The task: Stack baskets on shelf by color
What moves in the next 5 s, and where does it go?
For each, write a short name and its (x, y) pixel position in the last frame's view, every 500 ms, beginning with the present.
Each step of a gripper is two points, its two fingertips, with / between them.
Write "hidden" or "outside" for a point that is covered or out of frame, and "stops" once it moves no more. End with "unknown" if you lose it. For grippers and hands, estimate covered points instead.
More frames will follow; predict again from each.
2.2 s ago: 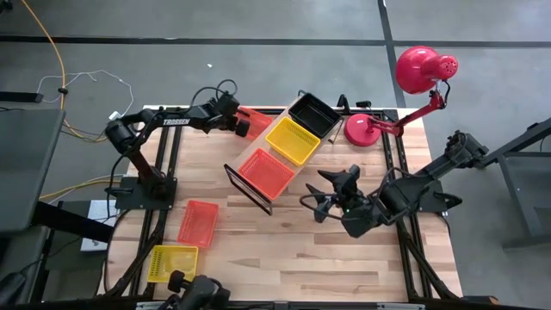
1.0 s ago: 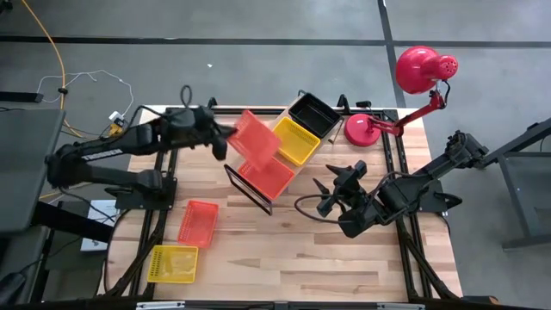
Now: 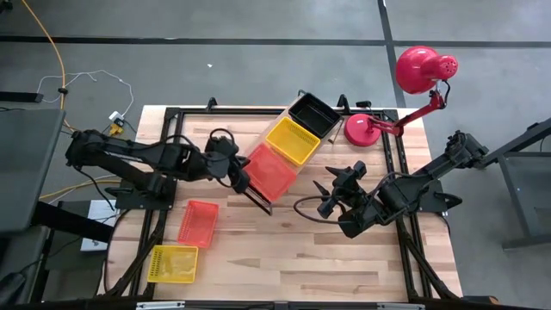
orange plastic basket: (198, 224) (198, 224) (198, 224) (198, 224) (198, 224) (198, 224) (200, 224) (203, 223) (208, 223) (236, 190) (259, 169)
robot's left gripper: (249, 159)/(249, 159) (248, 161)/(249, 162) (241, 156)/(246, 162) (233, 179)/(235, 187) (209, 204)/(207, 212) (207, 199)/(205, 209) (207, 196)/(204, 208) (205, 201)/(204, 205) (206, 201)/(206, 201) (224, 176)/(224, 176) (235, 153)/(235, 153)

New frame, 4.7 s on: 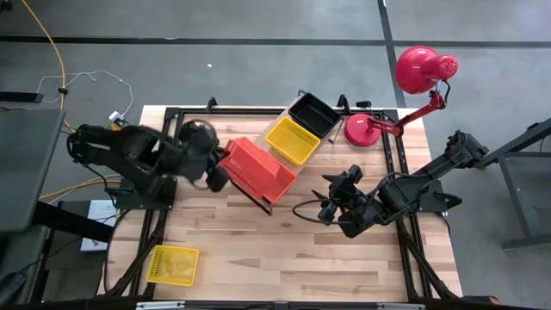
orange plastic basket: (251, 167) (265, 171) (268, 172) stops
robot's left gripper: (229, 152)/(229, 152) (240, 156)/(240, 156) (245, 159)/(245, 159) (244, 158)/(246, 160) (242, 156)/(245, 160) (238, 155)/(238, 155) (252, 163)/(252, 163) (257, 154)/(257, 154) (253, 153)/(253, 153) (241, 174)/(241, 174) (219, 218)/(219, 218)

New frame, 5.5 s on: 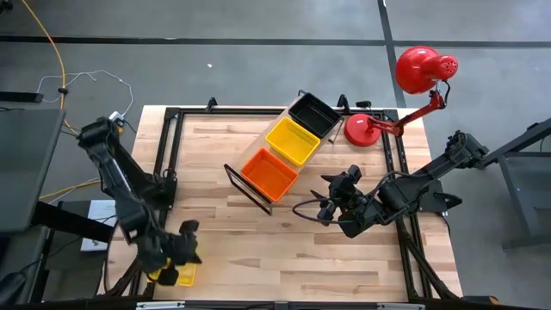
yellow plastic basket: (173, 265) (173, 265) (196, 265) (213, 264) (214, 263) (214, 263) (212, 265) (207, 267) (219, 221) (251, 168) (287, 139)
robot's left gripper: (201, 263)/(201, 263) (185, 263)/(185, 263) (216, 264)/(216, 264) (227, 258)/(227, 258) (183, 259)/(183, 261) (193, 245)/(198, 256) (190, 247)/(197, 257) (190, 251)/(194, 257) (204, 221)/(204, 221) (231, 139)/(231, 139) (280, 125)/(280, 125)

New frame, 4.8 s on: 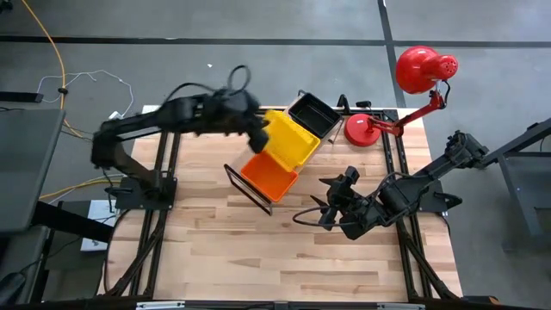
robot's left gripper: (268, 123)/(268, 123) (281, 119)/(281, 119) (279, 118)/(279, 118) (278, 121)/(279, 123) (273, 110)/(278, 116) (266, 136)/(267, 143) (229, 186)/(229, 186) (220, 201)/(220, 201) (221, 195)/(221, 195) stops
robot's right gripper: (310, 195)/(318, 180) (310, 195)/(319, 181) (310, 195)/(319, 181) (310, 195)/(319, 181) (310, 195)/(318, 181) (311, 194)/(319, 180) (310, 190)/(319, 176) (309, 187)/(318, 173) (318, 175)/(321, 170) (329, 168)/(329, 168) (326, 188)/(326, 188)

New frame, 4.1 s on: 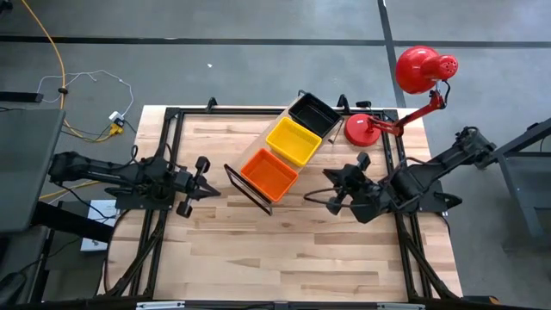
robot's right gripper: (322, 171)/(323, 170) (329, 170)/(329, 170) (323, 188)/(323, 188) (329, 171)/(329, 171) (345, 166)/(345, 166) (346, 172)/(346, 172) (346, 173)/(346, 173) (346, 173)/(346, 173) (349, 163)/(349, 163) (350, 158)/(350, 158) (350, 156)/(350, 156)

